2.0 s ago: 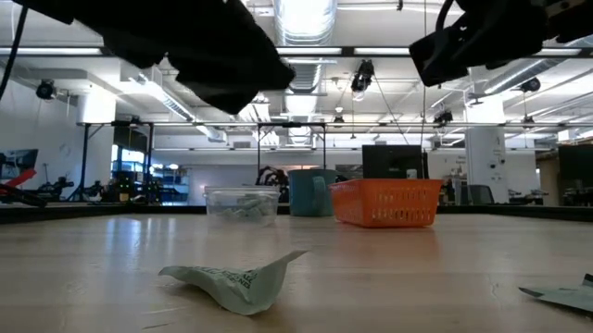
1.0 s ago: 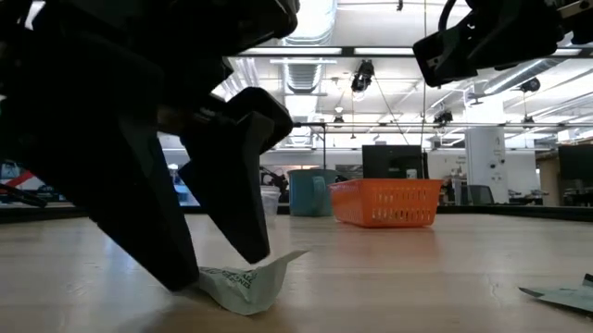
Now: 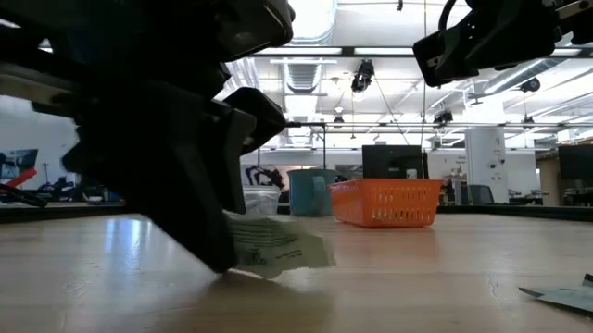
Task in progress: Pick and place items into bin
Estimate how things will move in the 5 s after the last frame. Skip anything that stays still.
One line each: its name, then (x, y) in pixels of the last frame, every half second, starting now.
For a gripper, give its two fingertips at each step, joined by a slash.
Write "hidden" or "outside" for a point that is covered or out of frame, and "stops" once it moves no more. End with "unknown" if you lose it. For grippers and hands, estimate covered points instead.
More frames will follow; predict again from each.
crumpled pale green wrapper: (274, 246) (293, 212) (261, 136) (249, 187) (246, 211) stops
flat grey-green wrapper: (569, 295) (569, 295) (569, 295) (569, 295) (569, 295) (569, 295) (569, 295) (569, 295) (570, 296) (576, 297) (572, 277)
robot's left gripper: (236, 250)/(228, 254) (258, 206)/(258, 207) (244, 134)/(244, 134) (232, 159)/(232, 159) (240, 156)/(240, 161) (245, 122)/(245, 124) (234, 107)/(234, 107) (213, 92)/(210, 91) (211, 72)/(208, 68) stops
robot's right gripper: (464, 66)/(440, 74) (463, 66)/(440, 74) (461, 65)/(440, 73) (460, 66)/(441, 73) (465, 81)/(448, 87) (525, 35)/(491, 48) outside/(546, 52) outside/(571, 89) outside outside outside

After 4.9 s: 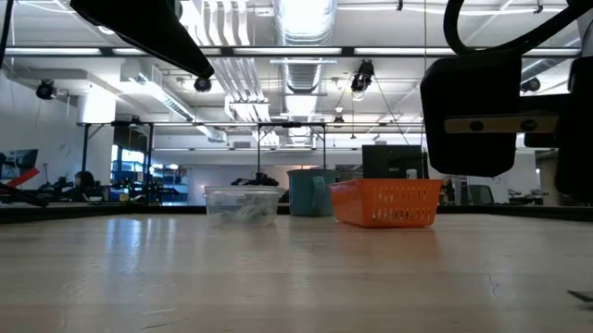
flat grey-green wrapper: (587, 297) (511, 198) (424, 131) hidden hidden hidden hidden hidden hidden hidden hidden
robot's left gripper: (211, 73)/(208, 69) (209, 76)/(206, 72) (208, 82)/(205, 79) (210, 81)/(206, 79) (213, 80)/(208, 79) (146, 49)/(114, 27) (35, 85)/outside (25, 193)/outside (30, 226)/outside (14, 292)/outside outside
robot's right gripper: outside (587, 232)/(587, 232) (407, 104)/(407, 104) (376, 137)/(376, 137) (366, 159)/(365, 157) (374, 141)/(365, 142) (385, 94)/(371, 102) (427, 81)/(404, 93) (433, 85)/(411, 95) (435, 88)/(412, 98) (430, 96)/(412, 103)

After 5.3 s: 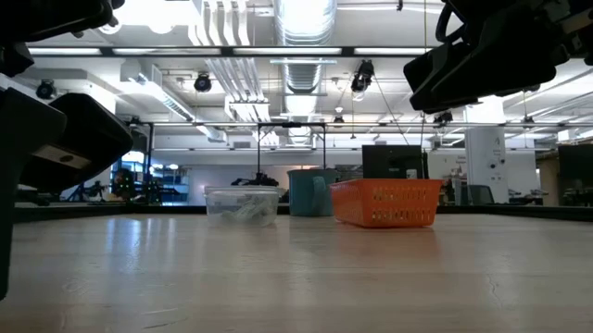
small pale green wrapper: hidden hidden hidden (254, 125) (254, 148) (246, 185) (241, 204) stops
robot's left gripper: outside outside (209, 151)/(209, 151) (256, 109)/(256, 109) (259, 147)/(260, 147) (250, 151)/(253, 155) (256, 125)/(257, 127) (214, 92)/(210, 86) (185, 95)/(178, 89) (174, 64)/(167, 58) (164, 30)/(151, 22)
robot's right gripper: (431, 99)/(414, 105) (430, 100)/(415, 106) (426, 95)/(413, 100) (425, 93)/(413, 98) (432, 106)/(419, 110) (428, 99)/(416, 103) (398, 85)/(392, 87) (415, 68)/(409, 71) (426, 82)/(420, 85) (439, 60)/(434, 63) (460, 34)/(454, 38)

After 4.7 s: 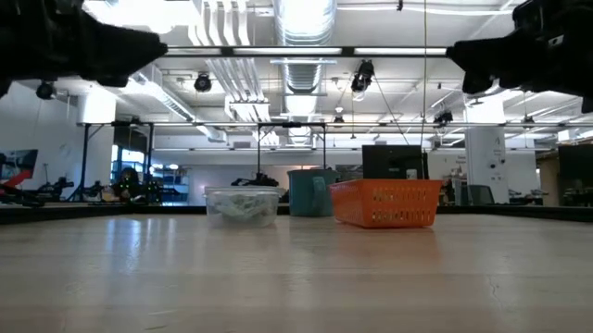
robot's left gripper: (167, 51)/(161, 44) (166, 30)/(152, 22) (160, 55)/(145, 48) (136, 44)/(116, 37) (138, 63)/(119, 55) (142, 81)/(124, 72) (142, 78)/(125, 70) (141, 87)/(123, 79) (141, 92)/(124, 84) (141, 93)/(124, 85) (151, 108)/(140, 99)
robot's right gripper: (448, 52)/(443, 55) (469, 34)/(462, 38) (480, 41)/(472, 44) (483, 46)/(475, 49) (480, 66)/(473, 70) (484, 63)/(476, 68) (482, 73)/(475, 77) stops

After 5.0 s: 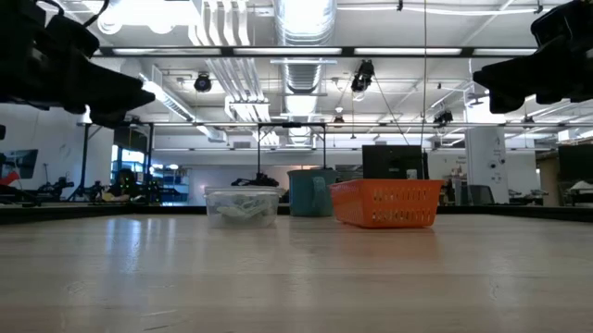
robot's left gripper: (151, 108)/(140, 99) (156, 110)/(147, 104) (157, 118)/(147, 113) stops

